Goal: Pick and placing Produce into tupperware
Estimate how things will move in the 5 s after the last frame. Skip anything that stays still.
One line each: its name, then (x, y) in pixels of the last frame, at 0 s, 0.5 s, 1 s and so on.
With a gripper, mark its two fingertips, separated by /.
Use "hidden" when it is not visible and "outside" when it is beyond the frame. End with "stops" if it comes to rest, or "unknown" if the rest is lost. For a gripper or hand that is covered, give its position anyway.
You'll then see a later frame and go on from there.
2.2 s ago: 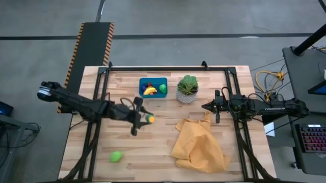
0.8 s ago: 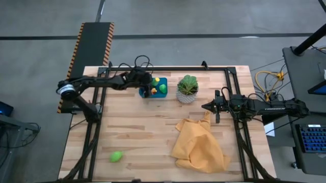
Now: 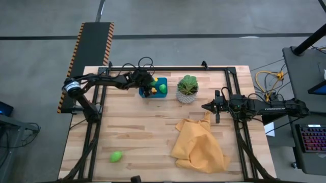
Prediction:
robot's left gripper: (151, 80)/(153, 85) (152, 81)/(153, 85) (151, 80)/(154, 86) (150, 80)/(154, 87) (153, 79)/(156, 89) (151, 85)/(151, 98) (138, 105)/(137, 119) (131, 117)/(130, 131) (122, 125)/(122, 138) (112, 138)/(114, 150) (114, 149)/(118, 160)

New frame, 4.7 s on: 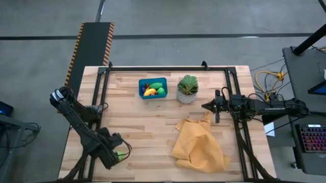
light green toy lime: (116, 157) (116, 157) (116, 157) hidden hidden hidden hidden hidden (134, 139) (143, 122) (149, 101)
robot's left gripper: (111, 143)/(115, 154) (113, 151)/(118, 161) (113, 152)/(118, 162) (115, 156)/(120, 167) (116, 154)/(119, 165) (117, 153)/(118, 165) (118, 154)/(118, 163) (120, 154)/(120, 160) (130, 145)/(130, 152) (143, 117)/(144, 124) (151, 92)/(152, 98)

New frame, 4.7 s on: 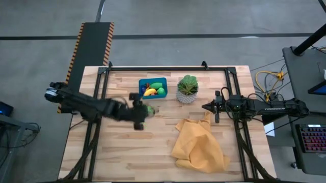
light green toy lime: (148, 111) (149, 94) (150, 83) stops
robot's left gripper: (148, 106)/(149, 113) (150, 85)/(151, 90) (149, 80)/(150, 85) (148, 78)/(149, 84) (147, 79)/(149, 84) (147, 77)/(149, 86) (157, 80)/(157, 91) (148, 91)/(147, 102) (130, 93)/(129, 103) (125, 94)/(125, 95) (127, 96)/(127, 96)

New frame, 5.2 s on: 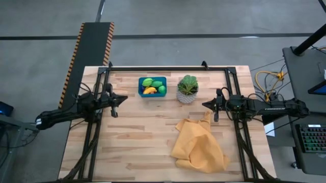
robot's left gripper: (128, 97)/(128, 97) (129, 101)/(129, 101) (129, 102)/(129, 102) (130, 102)/(130, 102) (130, 106)/(130, 106) stops

